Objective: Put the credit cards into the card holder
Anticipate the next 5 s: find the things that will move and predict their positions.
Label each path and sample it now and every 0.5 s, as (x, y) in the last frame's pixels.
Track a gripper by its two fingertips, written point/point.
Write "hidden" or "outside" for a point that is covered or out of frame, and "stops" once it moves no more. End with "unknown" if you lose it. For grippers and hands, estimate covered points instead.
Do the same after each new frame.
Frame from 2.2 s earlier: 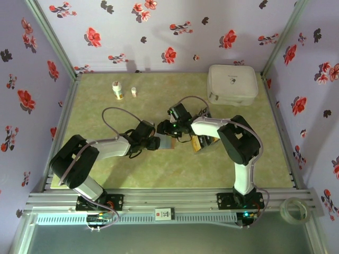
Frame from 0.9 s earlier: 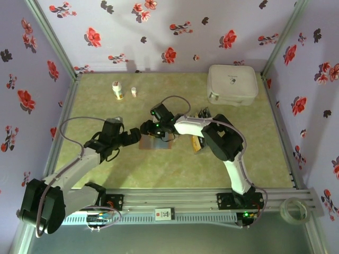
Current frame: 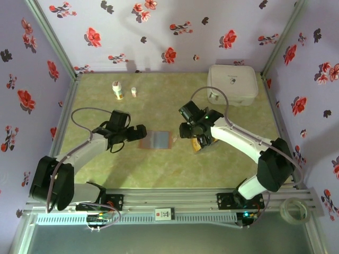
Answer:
yellow credit card: (196, 143) (196, 143) (196, 143) (196, 143) (195, 143) (195, 143) (194, 143) (192, 140) (180, 131) (162, 131) (157, 134)
robot's right gripper: (184, 133)/(193, 132) (192, 140)/(200, 138) (193, 142)/(200, 140) (193, 143)/(199, 141) (193, 142)/(197, 142) (194, 142)/(195, 142) (194, 142)/(194, 142) (194, 141)/(194, 141) (183, 130)/(183, 130) (162, 131)/(162, 131) (159, 134)/(159, 134)

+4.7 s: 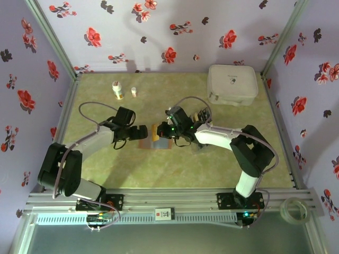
robot's left gripper: (126, 135)/(144, 133) (127, 137)/(145, 136) (128, 138)/(145, 137) (126, 142)/(144, 142) (124, 143)/(142, 143) (124, 144)/(142, 143) (124, 144)/(142, 143) (124, 144)/(142, 143) (125, 139)/(143, 138) (125, 139)/(143, 139) (123, 141)/(141, 141)
robot's right gripper: (158, 132)/(158, 132) (159, 135)/(159, 135) (163, 137)/(163, 137) (163, 136)/(163, 136) (162, 134)/(162, 134) (162, 134)/(162, 134) (161, 134)/(162, 134) (160, 135)/(160, 135) (161, 137)/(161, 137) stops

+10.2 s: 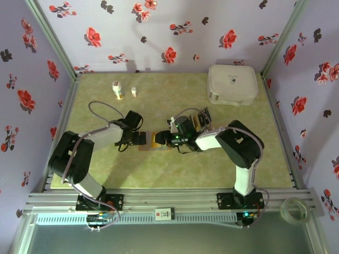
brown card holder with clear sleeves: (155, 141) (160, 141) (164, 143) (164, 144) (165, 144) stops
yellow credit card: (157, 140) (161, 141) (165, 142) stops
robot's left gripper: (123, 141)/(141, 140) (120, 144)/(138, 142) (120, 144)/(138, 142) (120, 144)/(138, 142) (120, 144)/(138, 142) (127, 145)/(145, 142) stops
robot's right gripper: (155, 140)/(161, 141) (158, 140)/(167, 141) (158, 143)/(168, 143) (160, 145)/(171, 143) (163, 140)/(175, 139) (168, 131)/(174, 131) (170, 132)/(170, 132) (165, 128)/(165, 128) (163, 134)/(163, 134) (163, 135)/(165, 134) (174, 135)/(174, 135)

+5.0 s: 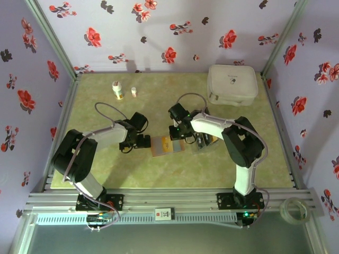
yellow credit card: (167, 144) (167, 144) (165, 145) (164, 146) (163, 146) (161, 147) (158, 148) (157, 148) stops
robot's right gripper: (175, 137)/(175, 137) (174, 138)/(174, 138) (170, 139)/(170, 139) (167, 140)/(167, 140) (172, 142)/(172, 142) (168, 145)/(168, 145) (164, 146)/(164, 146) (166, 144)/(166, 144) (163, 145)/(163, 145) (163, 147)/(163, 147) (160, 148)/(160, 148)

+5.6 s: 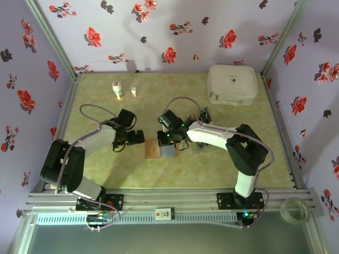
robot's left gripper: (122, 143)/(140, 140) (123, 141)/(141, 137) (135, 145)/(152, 142) (140, 148)/(157, 145) (143, 148)/(161, 147) (146, 149)/(164, 148) (144, 149)/(162, 149) (144, 149)/(161, 149) (144, 149)/(162, 149) (144, 149)/(161, 149) (143, 149)/(159, 149)
robot's right gripper: (161, 141)/(161, 141) (170, 140)/(176, 141) (169, 138)/(171, 138) (171, 140)/(171, 140) (171, 142)/(171, 142) (168, 142)/(168, 142) (168, 142)/(169, 142) (166, 138)/(172, 139) (169, 143)/(169, 143) (166, 142)/(166, 142) (164, 138)/(170, 139)

